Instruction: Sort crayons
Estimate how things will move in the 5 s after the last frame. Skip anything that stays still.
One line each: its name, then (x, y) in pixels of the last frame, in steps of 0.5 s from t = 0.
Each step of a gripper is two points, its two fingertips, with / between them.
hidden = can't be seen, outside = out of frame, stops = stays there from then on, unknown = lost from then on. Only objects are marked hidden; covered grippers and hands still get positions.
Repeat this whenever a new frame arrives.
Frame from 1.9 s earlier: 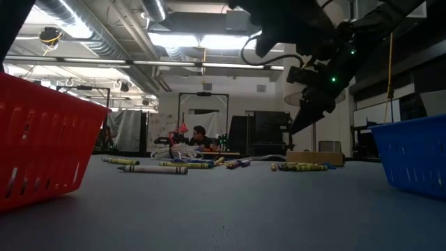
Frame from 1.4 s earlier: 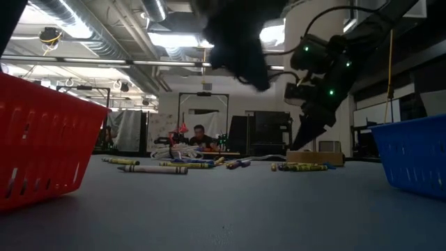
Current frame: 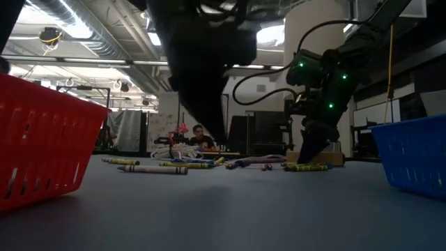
yellow crayon: (306, 168) (316, 169) (327, 170) (338, 171) (339, 171) (339, 171) (339, 171) (339, 171) (339, 171) (338, 171) (331, 161)
yellow crayon: (301, 166) (312, 168) (323, 169) (335, 169) (337, 169) (337, 169) (337, 169) (337, 169) (337, 169) (332, 170) (323, 169)
yellow crayon: (265, 167) (258, 168) (251, 168) stops
robot's left gripper: (218, 142)/(219, 142) (193, 138)/(192, 139) (171, 125)/(171, 124) (176, 130)/(176, 129) stops
robot's right gripper: (299, 164)/(299, 164) (290, 154)/(290, 154) (275, 132)/(275, 132) (305, 140)/(305, 141) (353, 154)/(351, 156) (342, 156)/(339, 157) (352, 157)/(346, 158) (349, 160)/(338, 159) (351, 165)/(340, 164) (352, 174)/(344, 173) (344, 168)/(342, 168)

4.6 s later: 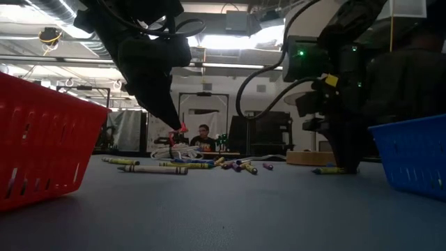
yellow crayon: (337, 171) (329, 159) (333, 97) (411, 91) hidden hidden hidden hidden hidden hidden hidden
yellow crayon: (330, 170) (321, 169) stops
yellow crayon: (123, 162) (123, 162) (123, 162) (123, 162) (123, 162) (123, 162) (123, 162) (123, 162) (120, 162) (117, 162) (140, 149)
robot's left gripper: (177, 129)/(178, 128) (177, 128)/(178, 128) (178, 128)/(178, 128) (178, 128)/(178, 128) (177, 128)/(178, 128) (177, 130)/(178, 130) (153, 144)/(150, 145) (141, 149)/(137, 149) (121, 164)/(116, 164) (122, 167)/(118, 167) (129, 162)/(129, 162)
robot's right gripper: (350, 174)/(345, 173) (339, 159)/(338, 159) (354, 97)/(352, 98) outside/(445, 91) outside outside/(431, 100) (441, 99)/(407, 101) (440, 99)/(406, 101) (438, 98)/(404, 100) (433, 97)/(400, 100) (353, 92)/(338, 86)

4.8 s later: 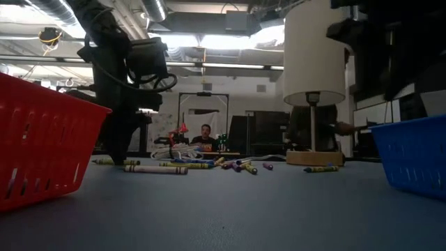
yellow crayon: (116, 162) (176, 129) (206, 94) (215, 68) (216, 54) (215, 52) (214, 53) (247, 75) (296, 108) hidden hidden
robot's left gripper: (121, 167)/(120, 167) (182, 129)/(182, 129) (219, 88)/(219, 87) (224, 70)/(225, 69) (230, 51)/(230, 50) (230, 51)/(230, 50) (229, 51)/(230, 50) (229, 60)/(231, 45) (227, 65)/(228, 48) (219, 81)/(221, 67) (172, 124)/(169, 119)
robot's right gripper: (384, 97)/(362, 94) (336, 86)/(321, 80) (269, 68)/(261, 59) (241, 52)/(231, 41) (239, 53)/(231, 42) (236, 49)/(234, 46) (235, 49)/(234, 47) (253, 65)/(251, 64) (359, 93)/(355, 93) outside outside

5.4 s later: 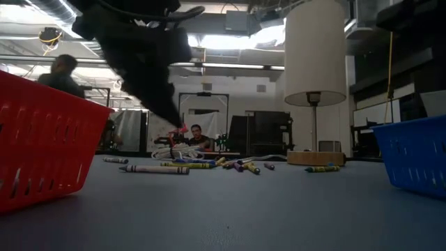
yellow crayon: (187, 165) (187, 165) (187, 165) (193, 162) (232, 115) (253, 83) (256, 75) (276, 81) (347, 91) hidden hidden
robot's left gripper: (181, 128)/(179, 125) (183, 159)/(184, 160) (180, 173)/(180, 174) (188, 167)/(188, 167) (230, 117)/(230, 116) (255, 77)/(255, 76) (256, 76)/(256, 75) (255, 80)/(257, 72) (255, 92)/(260, 81) (243, 107)/(247, 98) (202, 137)/(202, 135)
robot's right gripper: outside outside/(410, 82) (384, 91)/(361, 88) (298, 85)/(287, 83) (273, 81)/(267, 80) (270, 77)/(261, 75) (267, 77)/(265, 76) (279, 78)/(277, 78) (364, 87)/(360, 88) outside outside

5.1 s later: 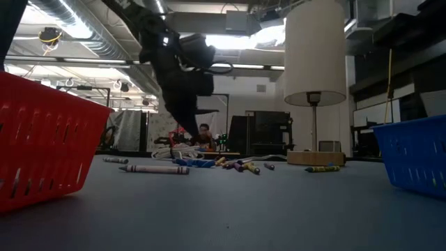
purple crayon: (188, 161) (188, 161) (188, 161) (188, 161) (186, 162) (188, 154) (186, 129) (154, 83) (56, 53) hidden hidden
robot's left gripper: (197, 138)/(197, 137) (192, 141)/(188, 141) (182, 156)/(177, 157) (181, 164)/(177, 165) (176, 169)/(174, 169) (175, 163)/(175, 163) (188, 128)/(188, 128) (123, 74)/(123, 74) outside outside (1, 47)/outside
robot's right gripper: outside outside outside outside outside/(442, 87) (378, 54)/(364, 56) (361, 53)/(352, 50) (350, 41)/(344, 38) (307, 30)/(310, 31) (272, 92)/(279, 91) (266, 135)/(274, 133)

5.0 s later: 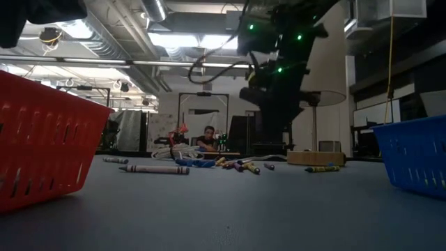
purple crayon: (269, 167) (271, 166) (277, 166) (273, 163) (261, 147) (166, 29) hidden hidden hidden hidden hidden
robot's left gripper: (1, 47)/outside (40, 56)/(8, 34) (45, 56)/(14, 35) (47, 56)/(17, 35) (47, 17)/outside (84, 22)/(74, 13) (91, 49)/(89, 43) (13, 120)/(11, 122) (3, 130)/(7, 134) (12, 132)/(4, 133) outside
robot's right gripper: (266, 135)/(274, 133) (263, 156)/(272, 154) (264, 165)/(272, 163) (268, 164)/(268, 164) (243, 142)/(243, 143) (155, 33)/(155, 33) (152, 44)/(152, 44) (155, 52)/(155, 52) (169, 75)/(169, 75) (170, 78)/(170, 79) (175, 85)/(175, 85)

